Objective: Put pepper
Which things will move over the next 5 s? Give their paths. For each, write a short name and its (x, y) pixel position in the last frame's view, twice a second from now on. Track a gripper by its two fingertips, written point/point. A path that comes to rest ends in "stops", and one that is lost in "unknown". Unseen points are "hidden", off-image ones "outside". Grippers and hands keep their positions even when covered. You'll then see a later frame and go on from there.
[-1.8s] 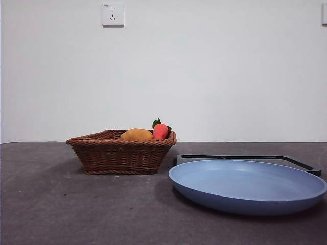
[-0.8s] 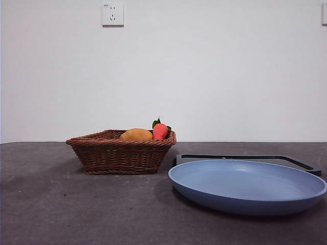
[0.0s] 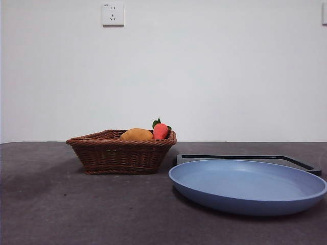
blue plate: (248, 187) (248, 187) (248, 187) (248, 187) (249, 187) (247, 136) (262, 36) (270, 23) (270, 24) (270, 25) (269, 40)
left gripper: outside outside outside outside outside (12, 29)/(36, 2) (96, 92)/(121, 86) (107, 147)/(131, 145) (106, 157)/(129, 155) (108, 162)/(126, 161) (114, 129)/(129, 130)
right gripper: outside outside outside (294, 174)/(315, 182) (299, 181)/(310, 184) (298, 131)/(305, 135) (323, 35)/(326, 39) outside outside outside outside

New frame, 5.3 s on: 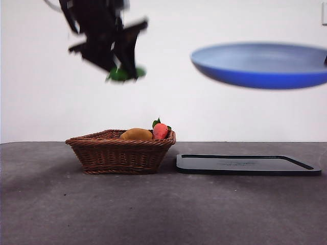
blue plate: (265, 65) (254, 123) (251, 126) (252, 125) (251, 124) (247, 132) (244, 153) (245, 156) stops
green pepper: (127, 73) (217, 57) (230, 114) (238, 117) (240, 117) (241, 127) (238, 150) stops
left gripper: (118, 75)/(136, 80) (211, 68)/(232, 64) (220, 122)/(240, 124) (219, 122)/(242, 123) (208, 70)/(232, 59) outside outside outside outside outside outside
right gripper: (325, 64)/(326, 68) (307, 123)/(313, 126) (304, 124)/(310, 127) (307, 123)/(313, 127) (306, 122)/(311, 127) (295, 130)/(297, 137) (286, 154)/(292, 159) (290, 127)/(302, 133) outside outside outside

